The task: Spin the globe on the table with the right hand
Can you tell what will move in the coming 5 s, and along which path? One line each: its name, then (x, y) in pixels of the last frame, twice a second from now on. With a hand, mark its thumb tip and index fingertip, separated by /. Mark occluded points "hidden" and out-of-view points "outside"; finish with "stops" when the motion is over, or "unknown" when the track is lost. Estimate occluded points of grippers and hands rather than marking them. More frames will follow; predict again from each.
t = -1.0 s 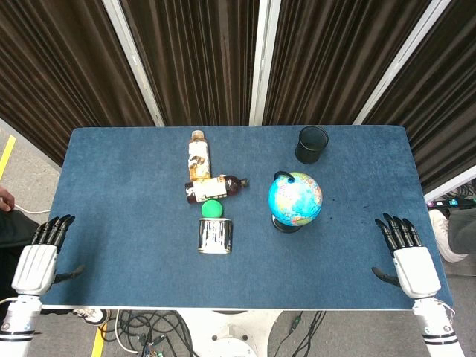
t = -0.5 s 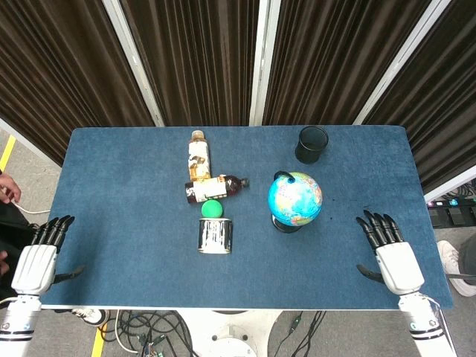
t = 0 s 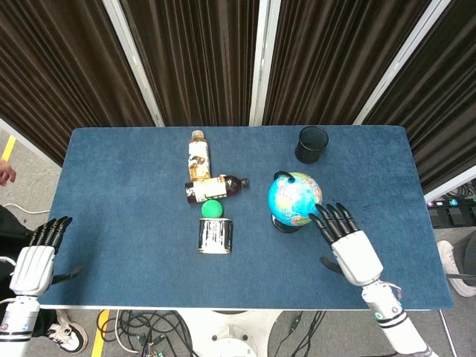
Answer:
right robot hand: (321, 258)/(309, 214) (313, 252)/(300, 208) (322, 242)/(312, 193) (328, 231)/(321, 183) (320, 253)/(308, 208) (318, 257)/(305, 213) (328, 245)/(318, 198) (333, 240)/(326, 193) (322, 261)/(310, 219) (326, 254)/(315, 210) (332, 241)/(323, 194)
bystander's hand: (4, 184)/(13, 181) (2, 291)/(7, 281) (3, 228)/(10, 228) (13, 193)/(21, 191) (2, 244)/(12, 241) (2, 246)/(11, 243) (11, 217)/(19, 215) (7, 229)/(15, 226) (2, 246)/(7, 248) (13, 226)/(22, 225) (11, 213)/(18, 211)

